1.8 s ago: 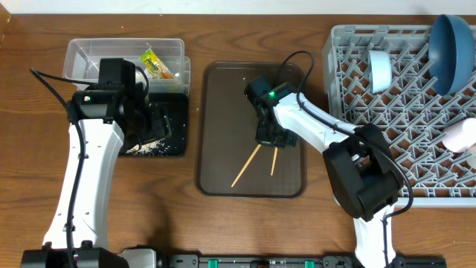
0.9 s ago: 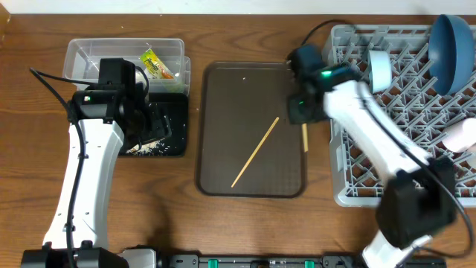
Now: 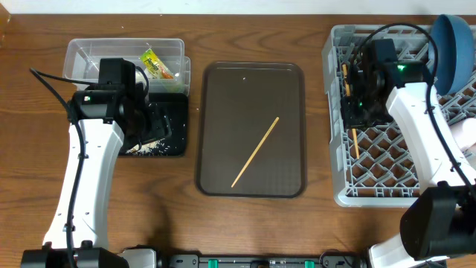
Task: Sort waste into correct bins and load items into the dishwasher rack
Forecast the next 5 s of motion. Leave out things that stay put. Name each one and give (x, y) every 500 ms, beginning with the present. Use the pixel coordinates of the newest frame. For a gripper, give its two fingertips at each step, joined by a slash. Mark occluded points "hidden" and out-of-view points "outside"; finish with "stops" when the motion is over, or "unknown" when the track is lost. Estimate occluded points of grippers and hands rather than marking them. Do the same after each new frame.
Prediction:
wooden chopstick: (350, 111) (345, 123) (347, 135) stops
wooden chopstick: (255, 152) (255, 152) (255, 152) (255, 152) (255, 152) (255, 152) (257, 151) (266, 144) (275, 138) (297, 135) (322, 133)
robot's right gripper: (352, 122)/(352, 122) (346, 133)/(346, 133) (347, 133)/(349, 133) (344, 128)/(361, 128) (311, 99)/(329, 98) (250, 136)/(269, 135) (252, 151)/(269, 152) (266, 148)/(266, 148) (273, 138)/(273, 138) (318, 110)/(318, 110) (342, 117)/(342, 117)

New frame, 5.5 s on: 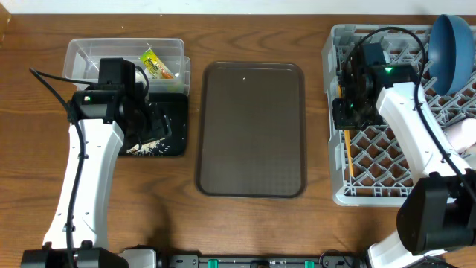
wooden chopstick: (345, 132) (348, 135) (347, 141) stops
robot's left gripper: (140, 138)/(168, 130) (140, 138)/(168, 130) (140, 138)/(168, 130) (140, 138)/(168, 130) (139, 137)/(169, 127) (138, 136)/(171, 125) (137, 136)/(171, 125) (136, 151)/(172, 140) (129, 152)/(167, 143) (128, 155)/(166, 147) (128, 155)/(166, 147)
robot's right gripper: (344, 125)/(344, 125) (348, 128)/(348, 128) (347, 128)/(349, 128) (344, 128)/(353, 128) (331, 90)/(352, 92) (326, 85)/(362, 86) (324, 94)/(361, 93) (332, 105)/(371, 106) (341, 113)/(383, 113) (347, 144)/(389, 145) (348, 144)/(391, 145)

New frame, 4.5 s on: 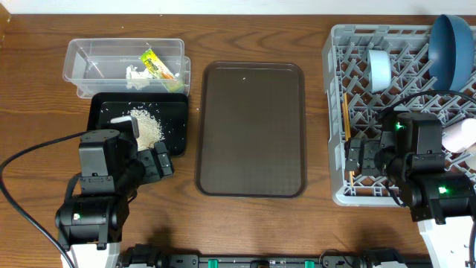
robot's left gripper: (128, 155)/(166, 147) (128, 155)/(166, 147) (128, 156)/(167, 147) (128, 156)/(167, 148) (128, 156)/(167, 148) (128, 156)/(167, 148) (130, 156)/(168, 148) (130, 160)/(170, 157) (138, 157)/(175, 156) (137, 151)/(176, 154) (136, 151)/(175, 154)
robot's right gripper: (347, 145)/(389, 146) (348, 143)/(391, 144) (353, 137)/(396, 137) (356, 144)/(398, 144) (342, 154)/(384, 149) stops

